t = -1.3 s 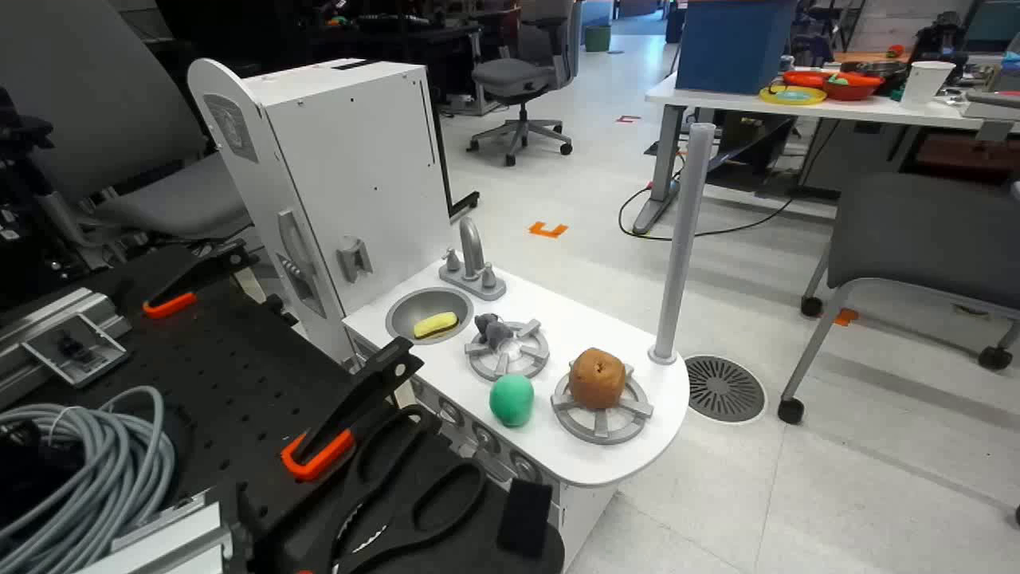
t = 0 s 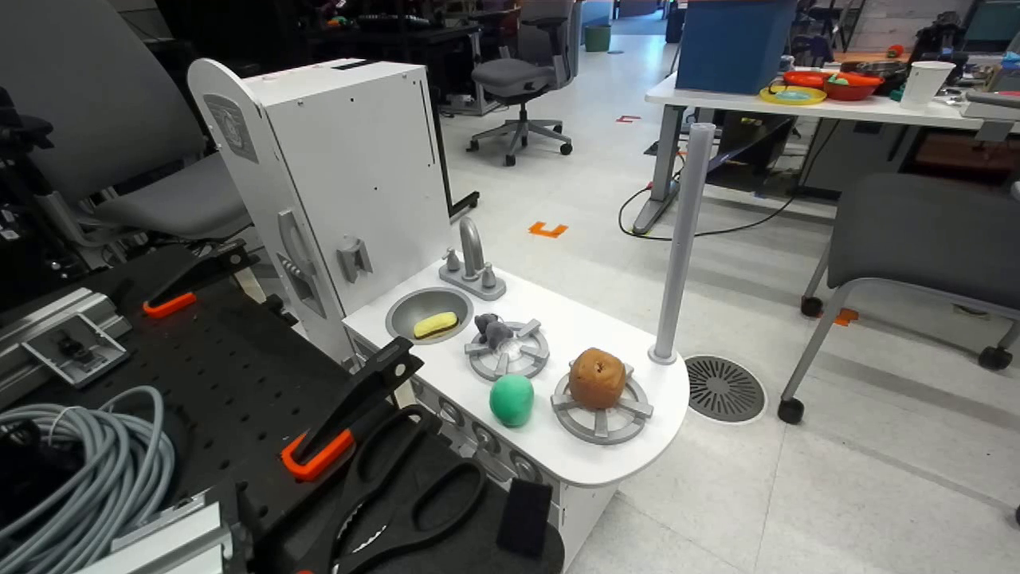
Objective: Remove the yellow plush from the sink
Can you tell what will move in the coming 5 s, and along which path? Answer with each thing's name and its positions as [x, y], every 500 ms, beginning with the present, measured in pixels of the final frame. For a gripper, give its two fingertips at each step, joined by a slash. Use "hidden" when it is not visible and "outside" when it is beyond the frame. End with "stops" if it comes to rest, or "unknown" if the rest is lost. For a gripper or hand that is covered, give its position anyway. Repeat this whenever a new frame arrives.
yellow banana plush: [435, 324] [435, 324] [435, 324] [435, 324] [435, 324] [435, 324] [435, 324] [435, 324] [427, 321] [417, 318] [415, 321]
robot gripper: outside outside outside [330, 165]/[355, 165] [386, 230]/[402, 250] [408, 281]/[416, 302] [415, 297]/[422, 316] [422, 314]/[429, 329] [420, 314]/[426, 327] stops

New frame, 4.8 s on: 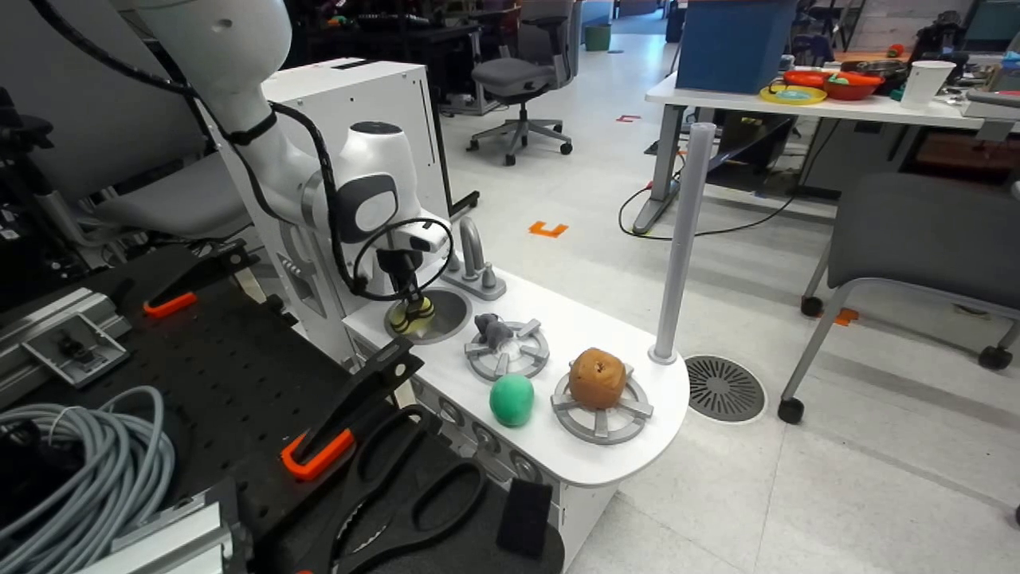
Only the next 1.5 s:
yellow banana plush: [411, 316] [420, 330] [429, 344] [437, 357]
robot gripper: [413, 306]/[416, 317] [421, 320]/[424, 331] [429, 333]/[432, 344] [437, 346]/[440, 357]

